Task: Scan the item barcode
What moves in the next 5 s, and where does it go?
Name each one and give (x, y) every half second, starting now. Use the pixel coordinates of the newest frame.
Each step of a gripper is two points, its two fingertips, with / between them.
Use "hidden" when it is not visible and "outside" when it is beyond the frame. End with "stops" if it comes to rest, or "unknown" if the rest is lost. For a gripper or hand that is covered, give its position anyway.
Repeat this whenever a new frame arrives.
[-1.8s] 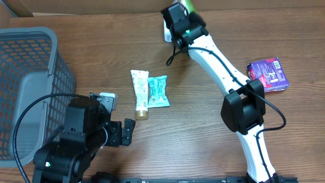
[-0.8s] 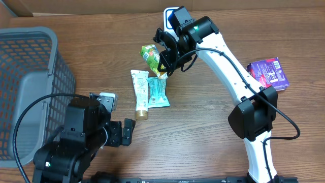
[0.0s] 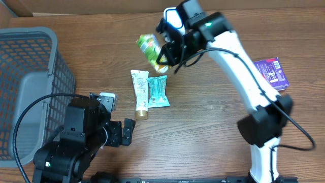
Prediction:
green snack pouch: (153, 53) (168, 38) (176, 39) (183, 44) (181, 48) (188, 22) (186, 19) (183, 16) (181, 13) (185, 13) (189, 13)
robot's right gripper: (159, 62)/(161, 61) (176, 47)/(177, 46) (185, 48)/(185, 47) (188, 57)/(189, 57) (188, 61)/(189, 61) (193, 34)/(195, 33) (193, 4)/(195, 4) (187, 21)/(188, 20) (188, 21)/(189, 19) (196, 21)/(197, 20) (194, 21)/(195, 20)

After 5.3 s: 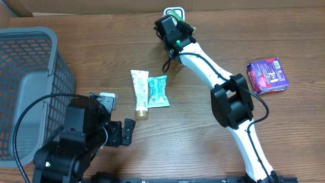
green snack pouch: (182, 22) (228, 42) (258, 65) (264, 79) stops
teal packet: (158, 91) (158, 91) (158, 91) (158, 91) (158, 91) (158, 91) (158, 91) (157, 95) (164, 95) (180, 93) (188, 92)
robot's right gripper: (185, 30)/(186, 28) (208, 25)/(211, 25) (268, 58)/(269, 60) (257, 71)/(267, 85) (236, 40)/(255, 53) (177, 70)/(193, 73) (162, 72)/(176, 73) (154, 78)/(164, 80) (167, 86)/(167, 86) (195, 79)/(207, 81) (188, 78)/(205, 71)

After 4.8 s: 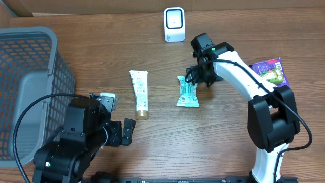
teal packet: (188, 92) (188, 92) (189, 93) (189, 93) (189, 93) (187, 94) (184, 95) (184, 95) (190, 88) (195, 81) (193, 86)
robot's right gripper: (192, 82)/(211, 78) (179, 79)/(189, 73) (171, 88)/(178, 83) (198, 77)/(208, 75) (199, 80)/(212, 81) (193, 86)/(205, 87) (188, 93)/(194, 93) (191, 93)/(191, 93) (202, 82)/(202, 82) (205, 69)/(205, 69) (201, 86)/(202, 86)

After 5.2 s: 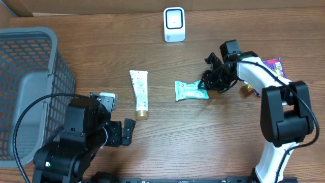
teal packet: (191, 90) (189, 92) (189, 92) (186, 92) (185, 91) (189, 80) (190, 63) (191, 36) (193, 8) (188, 6) (185, 10)
robot's right gripper: (199, 88)/(205, 88) (197, 94)/(204, 95) (194, 93)/(203, 95) (193, 93)/(199, 94) (195, 94)/(195, 94) (199, 78)/(199, 78) (202, 65)/(202, 65) (206, 50)/(206, 50) outside (187, 6)/(187, 6) (186, 10)/(186, 10)

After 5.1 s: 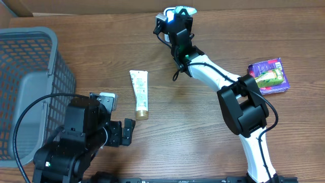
teal packet: (185, 11) (183, 11) (190, 17) (226, 34) (266, 51) (260, 46) stops
white tube with gold cap: (141, 95) (141, 95) (141, 95) (141, 95) (141, 95) (141, 95) (141, 95) (141, 95) (141, 95) (141, 95) (149, 95)
robot's right gripper: (185, 12)/(185, 12) (183, 11)/(183, 11) (188, 20)/(188, 20) (267, 43)/(267, 43) (278, 58)/(278, 59) (268, 55)/(278, 65) (193, 54)/(208, 58) (151, 86)/(165, 87) (142, 99)/(155, 100) (136, 101)/(148, 103) (147, 104)/(150, 104)

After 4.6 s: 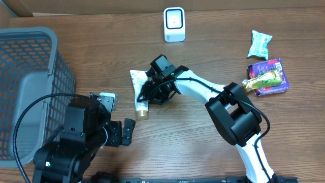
white tube with gold cap: (141, 95) (151, 95) (164, 92) (169, 90) (172, 86) (179, 76) stops
robot's right gripper: (139, 102)/(147, 103) (153, 102)/(156, 103) (170, 97)/(180, 92) (163, 99)/(166, 98) (183, 104)/(185, 104) (198, 78)/(208, 80) (173, 74)/(192, 85) (176, 73)/(188, 82) (178, 83)/(187, 85) (175, 73)/(191, 78) (174, 73)/(186, 80)

